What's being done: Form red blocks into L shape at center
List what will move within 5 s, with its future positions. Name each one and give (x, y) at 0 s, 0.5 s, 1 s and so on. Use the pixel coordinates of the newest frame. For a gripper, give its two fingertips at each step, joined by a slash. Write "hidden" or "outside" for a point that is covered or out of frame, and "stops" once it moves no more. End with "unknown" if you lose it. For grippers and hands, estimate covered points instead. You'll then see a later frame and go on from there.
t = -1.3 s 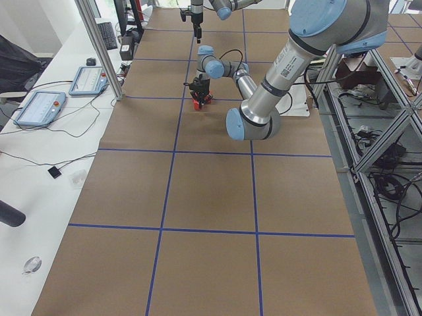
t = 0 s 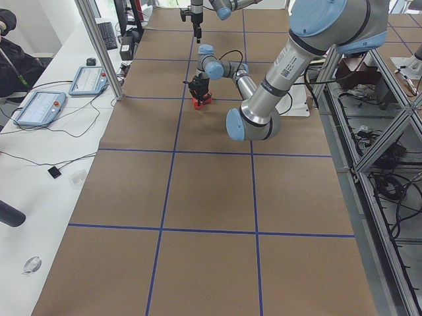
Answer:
robot's left gripper: (199, 106)/(199, 106) (198, 105)/(198, 105) (198, 104)/(198, 104) (192, 104)/(192, 104) (179, 103)/(179, 103) (167, 114)/(167, 114) (159, 143)/(158, 132) (149, 199)/(157, 179) (160, 229)/(169, 206) (172, 231)/(179, 208) (175, 231)/(182, 208)
robot's right gripper: (199, 43)/(196, 37) (199, 43)/(196, 37) (199, 44)/(196, 37) (198, 43)/(196, 36) (194, 37)/(192, 31) (189, 23)/(189, 17) (193, 8)/(192, 2) (197, 4)/outside (203, 5)/outside (209, 7)/(209, 2) (212, 8)/(212, 3)

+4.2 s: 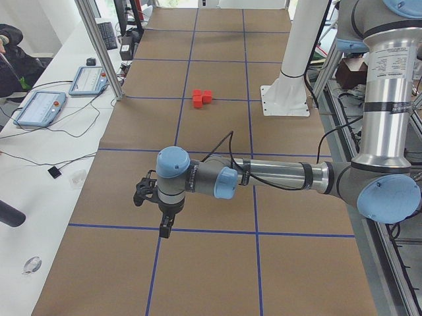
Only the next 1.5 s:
robot's left gripper: (167, 234)/(174, 211) (174, 230)/(181, 207) (176, 232)/(183, 209) (178, 234)/(184, 211)

